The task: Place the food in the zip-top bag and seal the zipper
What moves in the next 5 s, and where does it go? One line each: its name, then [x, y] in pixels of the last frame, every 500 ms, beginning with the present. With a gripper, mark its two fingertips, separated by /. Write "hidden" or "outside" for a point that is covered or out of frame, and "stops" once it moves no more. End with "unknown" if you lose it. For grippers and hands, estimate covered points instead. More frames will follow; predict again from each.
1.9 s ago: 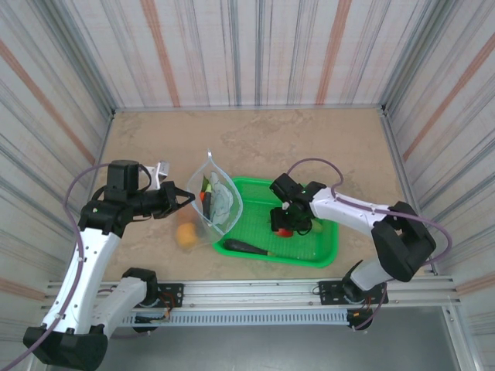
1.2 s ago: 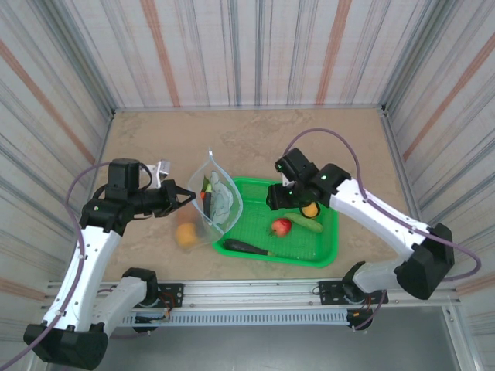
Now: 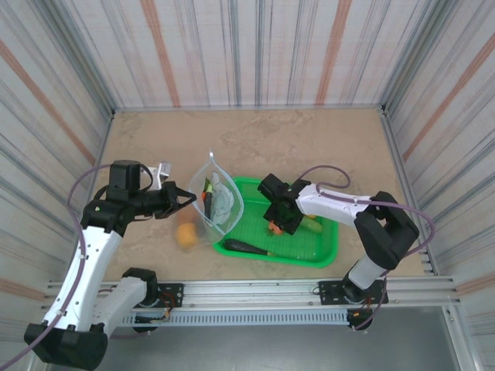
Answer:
red apple: [276, 226] [276, 205] [245, 202] [211, 200] [199, 212] [194, 217] stops
large orange: [186, 235] [186, 235] [189, 237] [192, 239] stops
robot's right gripper: [272, 219]/[287, 228] [271, 199]/[285, 204] [225, 175]/[238, 171] [204, 200]/[217, 194] [196, 209]/[217, 199] [201, 195]/[220, 184] [243, 176]/[244, 176] [297, 199]/[307, 198] [304, 202]/[320, 204] [304, 209]/[320, 211] [305, 201]/[315, 203]

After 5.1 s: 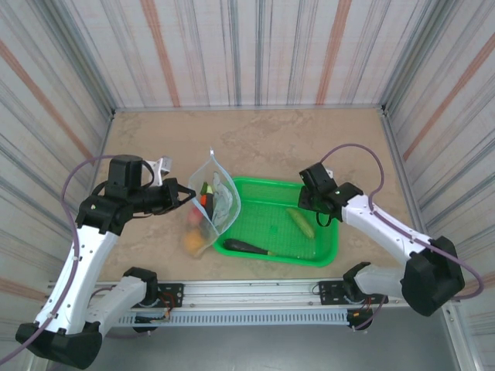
small orange fruit: hidden hidden hidden [210, 197] [204, 221] [203, 238] stops
light green cucumber: [302, 223] [302, 223] [302, 223] [302, 223] [302, 223] [302, 223] [301, 223] [300, 222] [299, 220] [288, 208] [261, 182]
robot's right gripper: [304, 198]/[314, 200] [278, 195]/[287, 196] [240, 178]/[248, 176] [210, 199]/[219, 195] [202, 217]/[216, 210] [210, 209]/[214, 207] [257, 198]/[267, 195] [289, 212]/[305, 208] [291, 220]/[301, 218] [286, 203]/[294, 201] [257, 179]/[264, 175]

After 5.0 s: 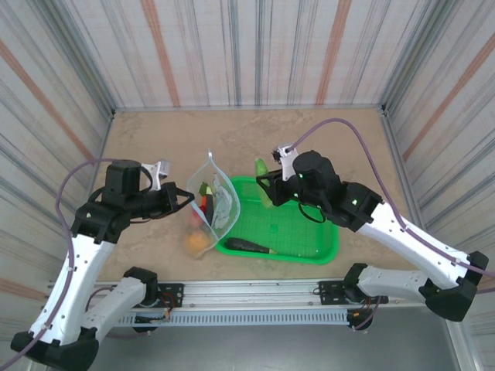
light green cucumber: [264, 182] [227, 176] [209, 194] [207, 209] [206, 210] [206, 210] [205, 210] stops
dark purple eggplant: [249, 247] [249, 247] [249, 247] [249, 247] [249, 247] [249, 247] [249, 247] [251, 245] [255, 238] [265, 217] [267, 183]
robot's left gripper: [193, 197]/[193, 197] [193, 198]/[193, 198] [193, 198]/[193, 198] [194, 197]/[194, 197] [194, 197]/[194, 197] [192, 198]/[192, 198] [189, 201]/[189, 201] [187, 208]/[187, 208] [190, 209]/[190, 208] [191, 207]/[191, 207] [191, 202]/[191, 202]
robot's right gripper: [259, 180]/[266, 176] [220, 172]/[227, 168] [205, 192]/[212, 188] [201, 206]/[214, 198] [210, 190]/[221, 184] [268, 193]/[279, 191] [252, 232]/[265, 228] [238, 245]/[253, 238] [244, 239]/[254, 232] [259, 216]/[267, 213] [261, 183]/[269, 180]

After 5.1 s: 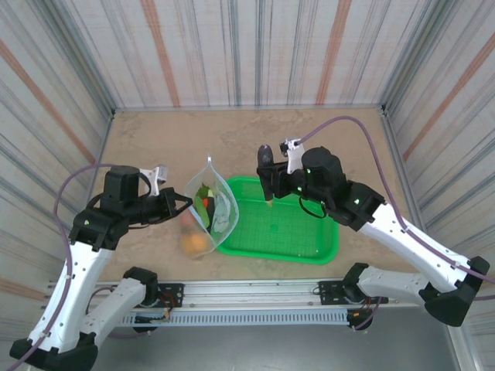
clear zip-top bag: [207, 210] [208, 211] [208, 212] [209, 212] [210, 211] [210, 210] [210, 209] [210, 209] [210, 209] [214, 208] [219, 207]
green plastic basket: [278, 220] [278, 220] [278, 220] [278, 220] [278, 220] [278, 220] [278, 219] [275, 201] [271, 171] [265, 143] [265, 143]
red apple: [188, 219] [188, 219] [189, 219] [190, 220] [190, 220] [190, 219] [189, 218] [188, 218] [189, 218] [193, 219] [201, 220]
small orange fruit: [200, 242] [200, 242] [201, 241] [201, 241] [202, 241] [202, 241] [202, 240] [202, 240] [202, 240] [206, 239] [217, 239]
dark purple eggplant: [266, 174] [231, 187] [209, 200] [208, 207] [209, 208] [210, 208] [209, 208] [209, 208] [209, 208] [210, 208] [218, 207]
large orange: [192, 244] [192, 244] [191, 245] [191, 245] [192, 245] [191, 245] [191, 245] [191, 244] [191, 244] [196, 243] [208, 243]
robot's left gripper: [191, 202]/[191, 202] [193, 201]/[193, 201] [193, 200]/[193, 200] [193, 199]/[193, 199] [192, 199]/[192, 199] [190, 198]/[191, 198] [190, 197]/[190, 197] [190, 197]/[190, 197] [189, 197]/[189, 197] [195, 197]/[196, 197] [199, 194]/[199, 194]
robot's right gripper: [259, 171]/[267, 168] [215, 172]/[223, 167] [197, 206]/[204, 201] [197, 210]/[211, 202] [235, 183]/[239, 181] [276, 223]/[283, 221] [281, 261]/[283, 260] [287, 262]/[300, 257] [264, 204]/[283, 203] [258, 162]/[274, 162] [229, 183]/[238, 180]

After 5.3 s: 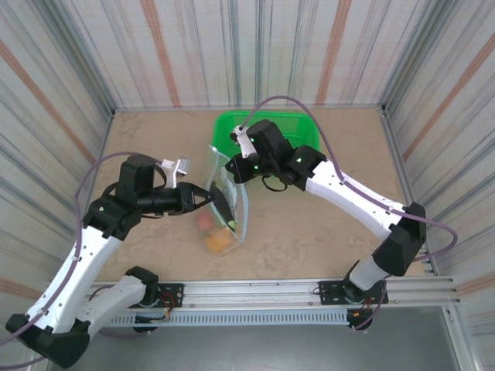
clear zip-top bag: [221, 206] [231, 203] [239, 202] [241, 209] [243, 216] [242, 216] [244, 217] [246, 218] [244, 217] [227, 209] [216, 209]
red apple: [205, 220] [213, 216] [220, 213] [221, 220] [222, 227] [231, 234] [233, 236] [233, 237] [232, 238] [229, 228] [214, 227]
small orange fruit: [223, 238] [236, 234] [247, 231] [250, 231] [253, 232] [260, 234] [262, 237] [262, 239] [262, 239] [257, 221] [242, 221]
light green cucumber: hidden hidden hidden hidden hidden hidden hidden hidden hidden [236, 217] [223, 221]
dark purple eggplant: [222, 206] [231, 204] [239, 204] [241, 209] [243, 215] [239, 222] [239, 223] [240, 224] [240, 225] [237, 214] [224, 215]
large orange: [216, 243] [228, 238] [239, 235] [242, 237] [245, 240] [248, 236] [250, 237] [250, 239] [250, 239] [245, 226] [231, 226]
robot's left gripper: [210, 199]/[214, 197] [196, 180]/[203, 182] [198, 195]/[209, 204] [201, 181]/[212, 196] [217, 188]/[218, 192] [218, 194]/[218, 194] [220, 194]/[220, 195] [219, 196]/[219, 197] [220, 197]/[220, 197] [199, 184]/[199, 185] [175, 183]/[175, 183]
robot's right gripper: [228, 167]/[228, 167] [233, 161]/[233, 161] [237, 175]/[237, 175] [235, 190]/[235, 190] [234, 192]/[234, 192] [240, 186]/[241, 177] [230, 187]/[229, 175] [223, 198]/[222, 190] [223, 195]/[222, 194] [245, 185]/[245, 183] [271, 190]/[271, 188]

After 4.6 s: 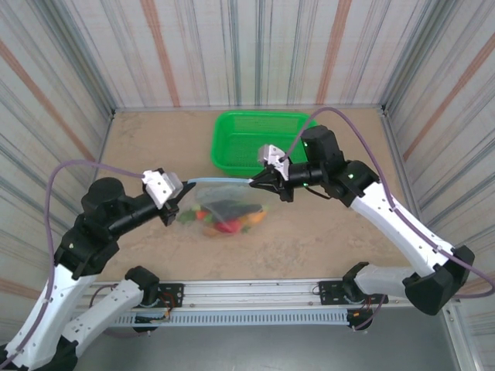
clear zip-top bag: [223, 206] [214, 209] [226, 223] [239, 237] [243, 238] [241, 230] [240, 223] stops
red apple: [228, 225] [210, 228] [227, 242] [245, 256] [248, 254] [243, 241] [237, 228] stops
small orange fruit: [256, 216] [239, 223] [256, 235] [273, 248] [278, 246] [275, 234] [273, 221] stops
light green cucumber: [236, 217] [220, 222] [236, 235] [253, 248] [254, 245] [246, 232] [238, 219] stops
dark purple eggplant: [236, 211] [220, 216] [234, 229] [248, 243] [248, 240] [240, 227] [231, 214] stops
large orange: [244, 223] [227, 226] [244, 239] [262, 252] [269, 253] [270, 246] [271, 239] stops
robot's left gripper: [193, 183]/[193, 183] [176, 182]/[176, 182] [177, 186]/[177, 186] [189, 213]/[189, 213] [205, 203]/[205, 203] [187, 201]/[198, 198] [165, 171]/[192, 167] [157, 185]/[185, 187] [145, 182]/[172, 180] [151, 172]/[176, 173] [153, 172]/[178, 173]
robot's right gripper: [252, 184]/[252, 182] [272, 190]/[273, 188] [278, 191]/[279, 189] [296, 212]/[297, 211] [300, 193]/[314, 188] [312, 165]/[336, 162] [317, 168]/[349, 161] [313, 182]/[342, 178] [336, 183]/[364, 186] [335, 177]/[359, 181] [329, 167]/[354, 170]

